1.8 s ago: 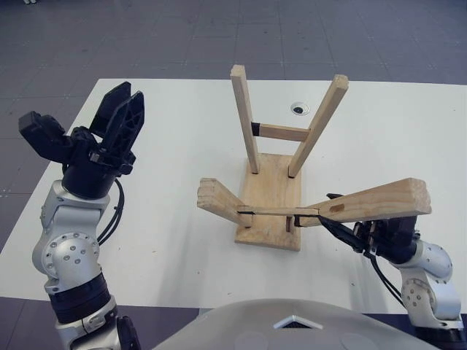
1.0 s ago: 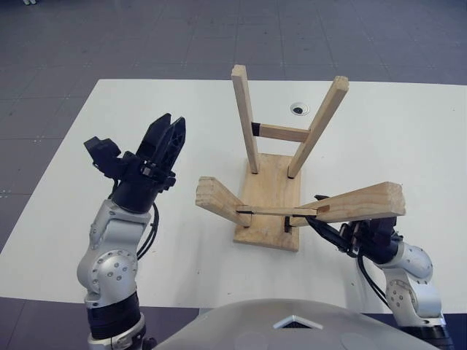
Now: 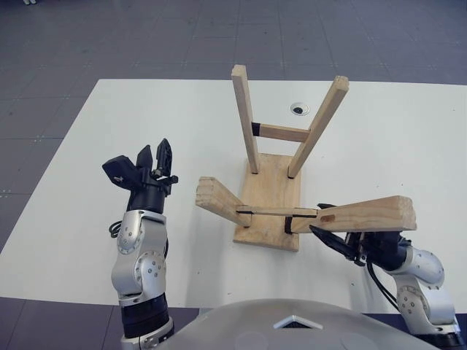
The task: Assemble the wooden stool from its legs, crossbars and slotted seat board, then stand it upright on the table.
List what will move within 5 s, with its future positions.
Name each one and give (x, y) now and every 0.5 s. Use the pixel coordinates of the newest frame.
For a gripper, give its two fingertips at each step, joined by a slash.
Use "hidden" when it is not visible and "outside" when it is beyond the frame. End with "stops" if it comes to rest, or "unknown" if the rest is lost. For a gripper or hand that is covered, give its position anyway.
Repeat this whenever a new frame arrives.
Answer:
wooden stool: (273, 179) (270, 181) (271, 175) (270, 172) (266, 172) (263, 170) (271, 145) stops
wooden stool leg: (356, 217) (355, 217) (348, 205) (339, 195) (330, 192) (322, 192) (316, 166) stops
left gripper: (149, 144)/(166, 139) (155, 147)/(172, 141) (167, 148)/(184, 144) (174, 151)/(191, 147) (169, 150)/(187, 146) (122, 122)/(143, 116) (85, 63)/(120, 64) (236, 105)/(280, 126) (254, 136)/(289, 147) (260, 138)/(293, 149) (260, 143)/(293, 152)
right gripper: (309, 225)/(317, 205) (308, 227)/(314, 205) (305, 218)/(311, 197) (299, 212)/(305, 191) (293, 211)/(298, 190) (286, 210)/(294, 190) (285, 182)/(299, 167) stops

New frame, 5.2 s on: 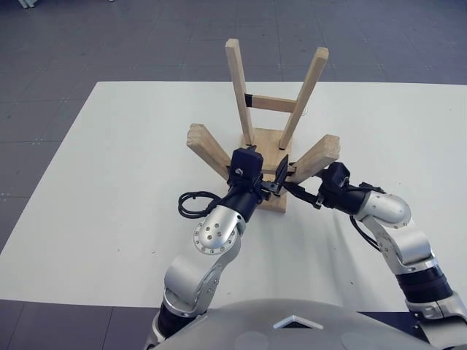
wooden stool: (264, 146) (269, 142) (278, 150) (285, 159) (285, 162) (284, 162) (282, 159) (279, 152) stops
wooden stool leg: (310, 164) (319, 155) (330, 169) (338, 184) (337, 188) (338, 188) (337, 181) (339, 165) stops
left gripper: (255, 145)/(287, 154) (161, 28)/(210, 22) (158, 95)/(196, 92) (159, 152)/(188, 151) (173, 164)/(201, 163) (189, 173)/(217, 175) (210, 172)/(237, 182) (196, 168)/(224, 173) (127, 148)/(161, 142) (145, 152)/(177, 148) (162, 156)/(192, 153)
right gripper: (281, 182)/(290, 164) (287, 176)/(296, 158) (298, 189)/(304, 170) (306, 209)/(313, 184) (322, 211)/(346, 189) (335, 198)/(377, 187) (325, 171)/(376, 174) (339, 154)/(391, 156) (407, 149)/(461, 159) outside outside

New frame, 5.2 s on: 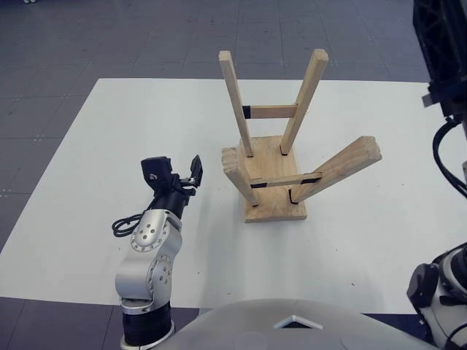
wooden stool: (277, 155) (278, 155) (278, 155) (278, 155) (274, 155) (264, 157) (264, 173) (268, 179) stops
wooden stool leg: (339, 168) (333, 175) (333, 174) (333, 174) (326, 176) (300, 183) (262, 220) (246, 229) (242, 230) (242, 230) (250, 233)
left gripper: (169, 157)/(198, 155) (174, 160)/(204, 157) (179, 187)/(203, 189) (212, 215)/(233, 228) (229, 214)/(250, 228) (222, 203)/(244, 213) (218, 197)/(239, 207) (201, 177)/(223, 193) (163, 197)/(181, 221) (191, 216)/(205, 263) (216, 218)/(229, 272)
right gripper: outside (318, 78)/(364, 77) outside (347, 107)/(390, 85) (318, 163)/(340, 127) (275, 221)/(282, 176) (262, 256)/(270, 202) (274, 238)/(283, 189) (333, 236)/(342, 186) (379, 189)/(395, 140) (387, 177)/(404, 129)

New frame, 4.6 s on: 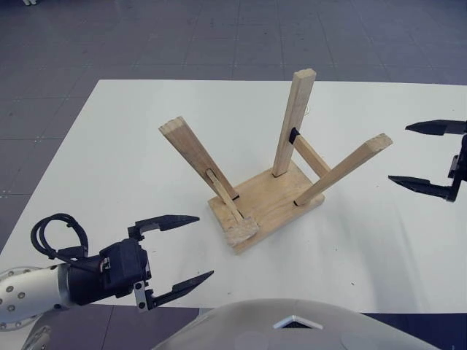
wooden stool: (269, 181) (269, 182) (269, 183) (269, 183) (265, 178) (262, 175) (265, 180) (266, 181) (267, 176) (271, 190) (274, 211)
wooden stool leg: (242, 230) (252, 234) (262, 238) (267, 238) (251, 222) (235, 210) (218, 209) (212, 207) (214, 204) stops
left gripper: (200, 219)/(214, 271) (219, 217)/(233, 272) (239, 216)/(252, 273) (253, 212)/(267, 268) (244, 200)/(261, 239) (233, 192)/(253, 215) (219, 194)/(235, 217) (214, 194)/(229, 215) (217, 191)/(231, 211) (216, 191)/(229, 211) (219, 183)/(228, 198)
right gripper: (387, 177)/(405, 128) (387, 177)/(404, 130) (386, 177)/(403, 131) (385, 178)/(401, 132) (379, 185)/(392, 134) (367, 194)/(377, 140) (336, 217)/(337, 163) (316, 218)/(315, 182) (308, 209)/(308, 189) (314, 208)/(312, 191) (321, 197)/(316, 184)

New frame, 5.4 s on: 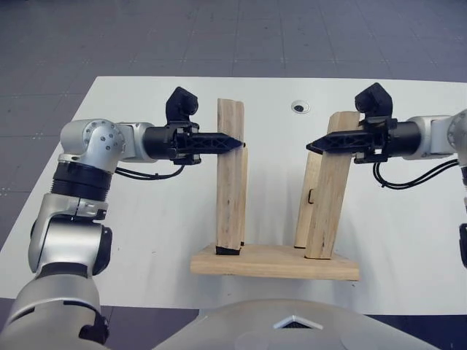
wooden stool: (277, 214) (279, 196) (279, 196) (279, 196) (279, 196) (279, 196) (277, 193) (273, 188) (272, 195) (276, 153) (274, 136)
wooden stool leg: (230, 176) (236, 158) (236, 158) (237, 158) (236, 158) (236, 158) (234, 157) (229, 152) (220, 147) (227, 128) (231, 119)
left gripper: (245, 145)/(243, 144) (227, 125)/(227, 118) (180, 128)/(182, 122) (173, 219)/(174, 271) (208, 212)/(211, 262) (228, 217)/(227, 260) (230, 218)/(231, 245) (225, 212)/(228, 234) (215, 199)/(224, 217) (217, 134)/(220, 128) (206, 116)/(205, 98)
right gripper: (311, 144)/(306, 147) (325, 131)/(320, 139) (371, 133)/(379, 139) (385, 260)/(388, 207) (350, 292)/(347, 230) (324, 267)/(323, 225) (321, 251)/(321, 225) (316, 238)/(320, 218) (337, 219)/(343, 203) (341, 129)/(342, 136) (348, 82)/(344, 110)

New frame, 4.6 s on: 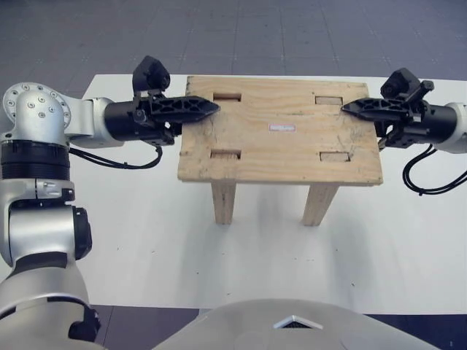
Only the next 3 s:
wooden stool: (277, 142) (273, 135) (321, 125) (331, 122) (334, 126) (342, 132) (346, 128)
wooden stool leg: (229, 124) (232, 118) (273, 111) (281, 109) (282, 112) (285, 117) (286, 117)
left gripper: (218, 118)/(220, 107) (204, 115)/(201, 96) (166, 79)/(170, 73) (177, 46)/(193, 44) (163, 21)/(192, 17) (114, 15)/(149, 6) (130, 37)/(170, 33)
right gripper: (341, 108)/(341, 120) (350, 75)/(345, 107) (413, 28)/(390, 54) outside outside (266, 88)/(290, 68) outside

